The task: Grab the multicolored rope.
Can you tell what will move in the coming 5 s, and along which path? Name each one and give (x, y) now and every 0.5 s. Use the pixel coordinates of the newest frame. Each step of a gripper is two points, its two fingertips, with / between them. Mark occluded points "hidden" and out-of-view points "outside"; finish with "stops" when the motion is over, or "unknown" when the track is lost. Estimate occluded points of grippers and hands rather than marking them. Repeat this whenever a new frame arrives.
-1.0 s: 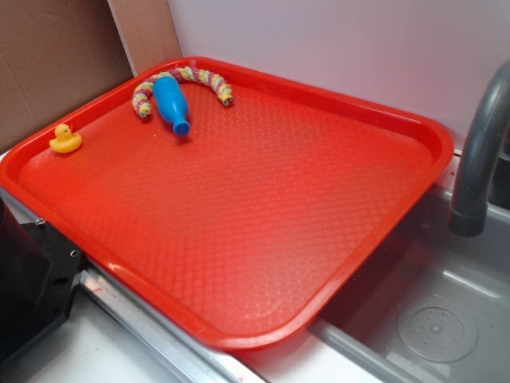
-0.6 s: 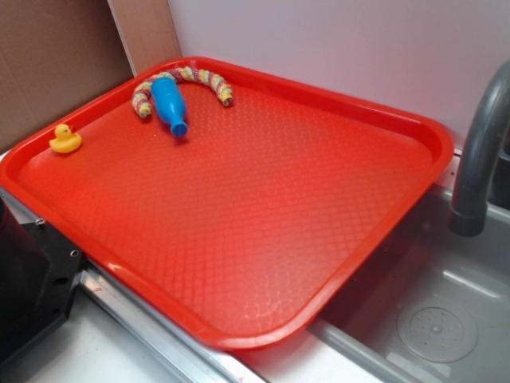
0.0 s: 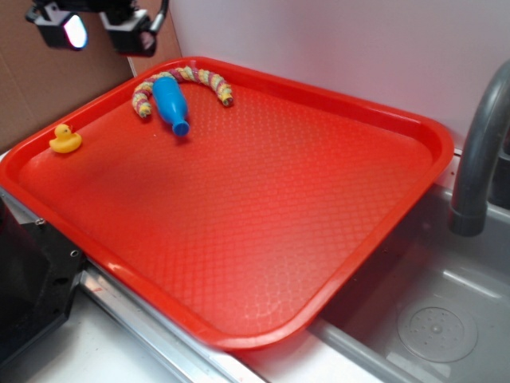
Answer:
multicolored rope: (183, 77) (183, 77) (183, 77) (182, 78) (176, 81) (175, 81) (175, 81) (172, 80) (161, 83) (157, 93) (175, 88)
blue plastic bottle: (171, 104) (168, 104) (177, 101) (188, 113) (186, 192) (313, 225) (340, 232) stops
robot's right gripper: (79, 49)/(135, 53) (134, 72)/(182, 68) (181, 77)/(226, 75) (197, 94)/(238, 100) (177, 108)/(217, 116) (184, 99)/(224, 103) (207, 96)/(247, 97) (200, 93)/(242, 95) (188, 99)/(209, 100) (158, 101)/(175, 101) (145, 52)/(161, 56)

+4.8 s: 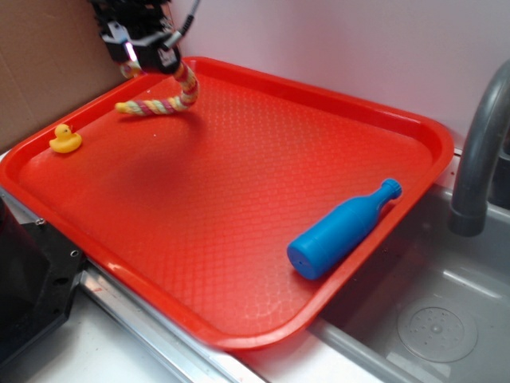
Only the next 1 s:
multicolored rope: (177, 95) (171, 78) (166, 61)
robot's right gripper: (150, 71)/(166, 73) (135, 17)/(151, 23) outside

